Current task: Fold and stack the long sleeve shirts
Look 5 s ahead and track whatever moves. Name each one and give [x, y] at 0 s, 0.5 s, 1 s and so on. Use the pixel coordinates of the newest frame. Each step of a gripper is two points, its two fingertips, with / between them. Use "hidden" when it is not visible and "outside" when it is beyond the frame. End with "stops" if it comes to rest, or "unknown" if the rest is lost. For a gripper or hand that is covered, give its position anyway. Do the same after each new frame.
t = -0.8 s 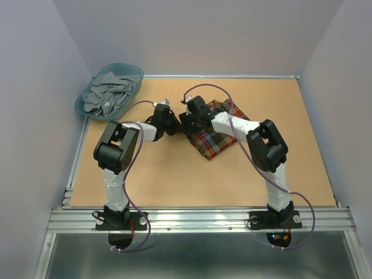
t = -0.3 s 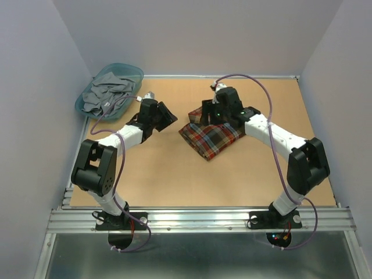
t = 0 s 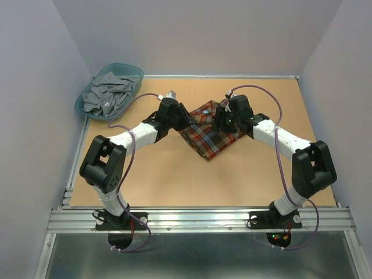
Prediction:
red plaid shirt: [214, 129] [213, 130] [212, 130] [210, 132] [210, 132] [210, 132] [210, 132] [210, 131] [211, 125] [233, 113] [271, 94]
robot's left gripper: [190, 123]/[195, 121] [191, 141]/[191, 141] [186, 143]/[186, 143] [182, 144]/[183, 144] [188, 121]/[191, 119] [186, 133]/[187, 132] [159, 119]/[171, 113] [123, 136]/[140, 129] [117, 137]/[134, 130] [116, 137]/[132, 129] [113, 137]/[130, 129]
robot's right gripper: [210, 129]/[219, 130] [212, 138]/[219, 139] [227, 119]/[233, 122] [232, 125]/[236, 129] [208, 125]/[211, 128] [208, 141]/[211, 144] [218, 126]/[227, 134] [224, 143]/[231, 155] [225, 141]/[225, 143] [248, 118]/[248, 119] [279, 106]/[279, 107]

